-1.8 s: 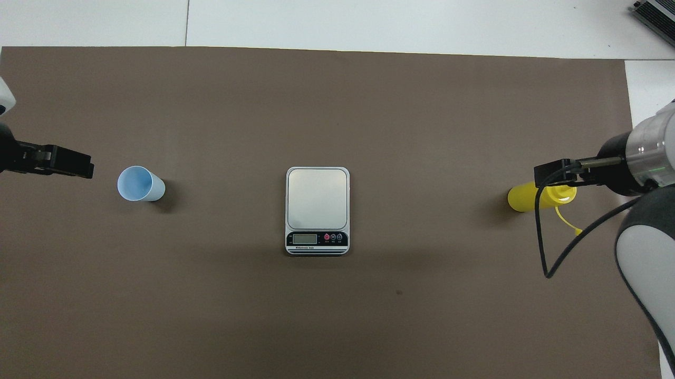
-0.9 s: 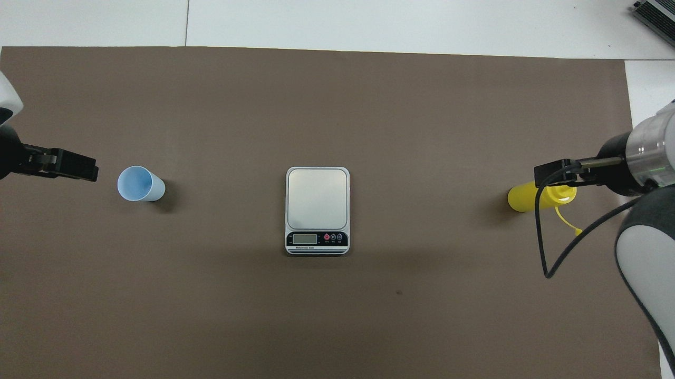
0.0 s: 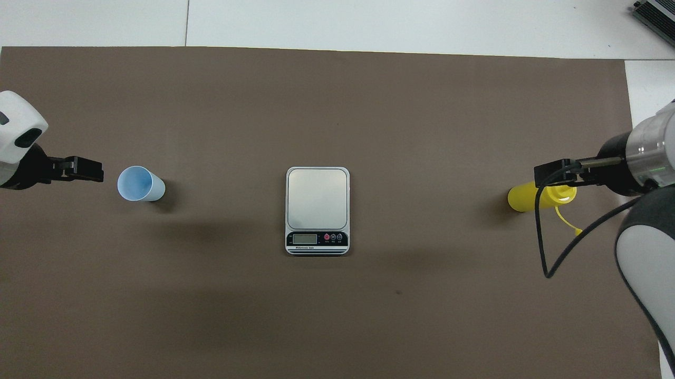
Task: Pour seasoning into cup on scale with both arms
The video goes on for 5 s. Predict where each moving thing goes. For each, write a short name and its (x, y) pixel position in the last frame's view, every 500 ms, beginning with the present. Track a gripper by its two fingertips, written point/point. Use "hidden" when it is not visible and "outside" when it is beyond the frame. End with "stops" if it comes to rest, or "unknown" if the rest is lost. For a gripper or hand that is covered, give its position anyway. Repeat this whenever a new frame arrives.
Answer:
light blue cup: (140, 184) (140, 184) (140, 184) (141, 184) (136, 180) (126, 172) (168, 183) (247, 201) (296, 197) (318, 192) (321, 190)
robot's left gripper: (95, 174)/(45, 177) (118, 183)/(76, 191) (134, 181)/(96, 194) (142, 187)/(104, 199) (130, 191)/(124, 193) (103, 171)/(101, 171) (142, 185)/(140, 186) (234, 205)/(232, 205) (278, 197)/(276, 197) (305, 194)/(304, 195) (303, 191)/(302, 192)
robot's right gripper: (597, 177)/(540, 179) (597, 177)/(540, 179) (597, 177)/(540, 179) (597, 178)/(540, 180) (597, 182)/(540, 184) (596, 187)/(539, 189) stops

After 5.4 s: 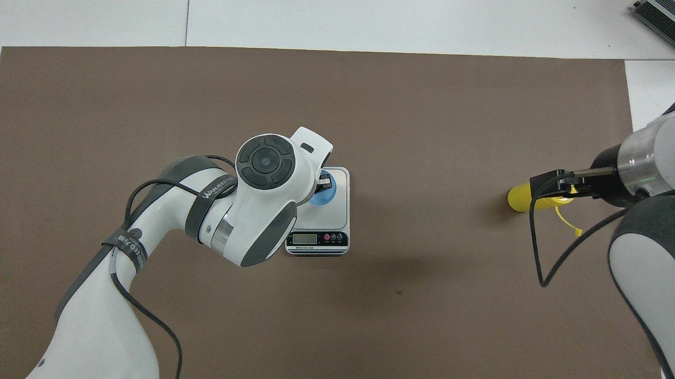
robot's left gripper: (304, 190)/(303, 191) (304, 191)/(303, 191) (309, 188)/(292, 191) (288, 167)/(244, 172) (210, 159)/(160, 158) (131, 169)/(76, 161) (87, 178)/(30, 167) (71, 182)/(11, 172) (77, 182)/(18, 173) stops
robot's right gripper: (593, 191)/(537, 191) (593, 191)/(537, 191) (595, 191)/(539, 191) (618, 190)/(561, 190) (646, 189)/(600, 203) (632, 195)/(603, 218) (596, 194)/(579, 222) (576, 192)/(560, 222) (563, 185)/(547, 216) (544, 180)/(529, 210) (532, 173)/(517, 203)

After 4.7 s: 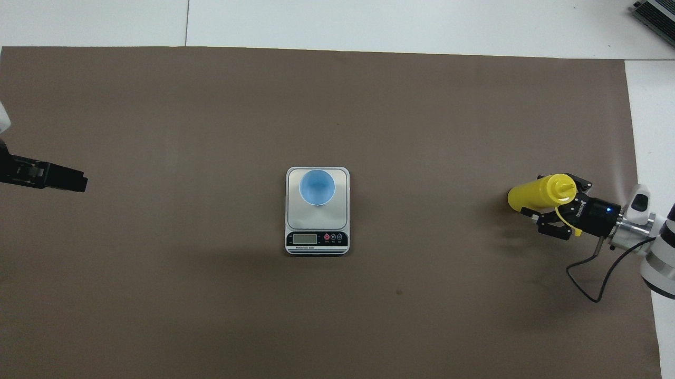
yellow squeeze bottle: (542, 194) (538, 191) (543, 178) (549, 155) (528, 153) (484, 152) (435, 158) (398, 166) (381, 172) (388, 160) (387, 155)
robot's left gripper: (78, 183)/(18, 175) (76, 182)/(17, 176) (77, 183)/(17, 179) (80, 191)/(19, 189) (79, 191)/(17, 189) (75, 189)/(13, 187) stops
robot's right gripper: (536, 179)/(521, 208) (528, 175)/(516, 198) (530, 164)/(522, 181) (535, 143)/(527, 160) (515, 145)/(506, 163) (473, 143)/(462, 162) (430, 148)/(420, 167) (398, 154)/(392, 175) (376, 159)/(377, 180) (382, 146)/(386, 166) (388, 137)/(395, 156)

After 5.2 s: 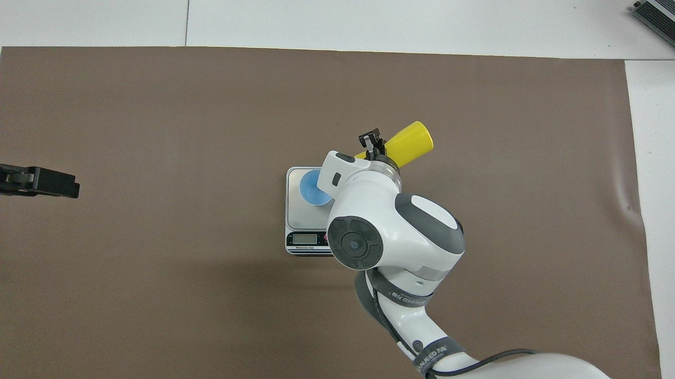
yellow squeeze bottle: (385, 154) (373, 157) (378, 159) (380, 160) (383, 156) (390, 152) (402, 161) (420, 171) (460, 164) (497, 153) (508, 157)
robot's right gripper: (381, 141)/(389, 160) (371, 142)/(381, 160) (379, 142)/(388, 161) (378, 144)/(387, 162) (378, 143)/(387, 161) (387, 135)/(394, 155) (396, 144)/(397, 166) (431, 155)/(426, 179) (462, 156)/(457, 179) (488, 143)/(481, 164) (494, 147)/(484, 165)

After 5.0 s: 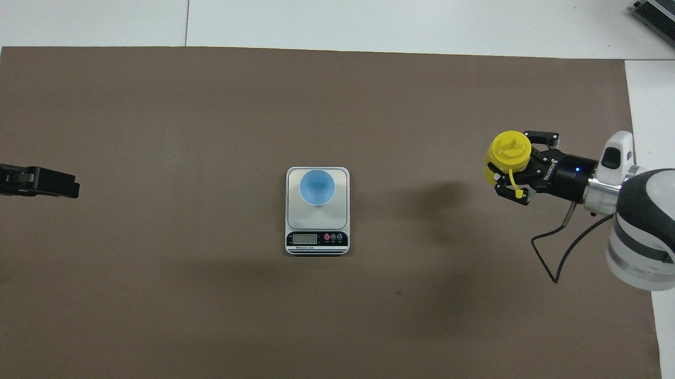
yellow squeeze bottle: (507, 157) (519, 169) (522, 178) (522, 183) (518, 187) (518, 192) stops
robot's right gripper: (494, 146)/(484, 164) (512, 156)/(500, 171) (513, 164)/(501, 178) (512, 169)/(499, 182) (520, 167)/(496, 191) (526, 173)/(499, 198) (534, 193)/(512, 221) (557, 194)/(538, 227) (587, 170)/(567, 206) (595, 154)/(574, 193) (587, 150)/(559, 186)

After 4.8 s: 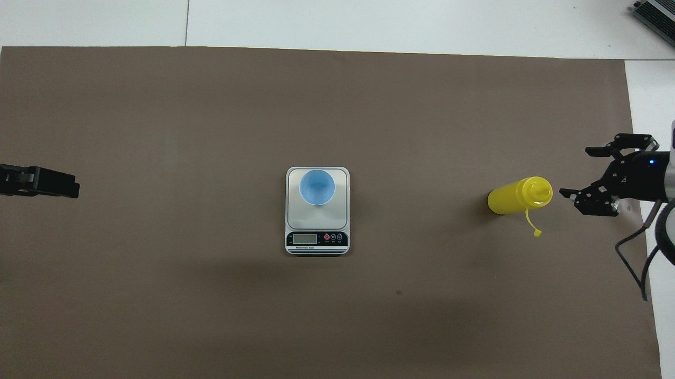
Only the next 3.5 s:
robot's right gripper: (588, 151)/(563, 190) (582, 153)/(547, 183) (573, 162)/(524, 178) (584, 163)/(527, 168) (619, 162)/(557, 166) (617, 164)/(556, 166) (604, 175)/(546, 177) (602, 180)/(544, 183)

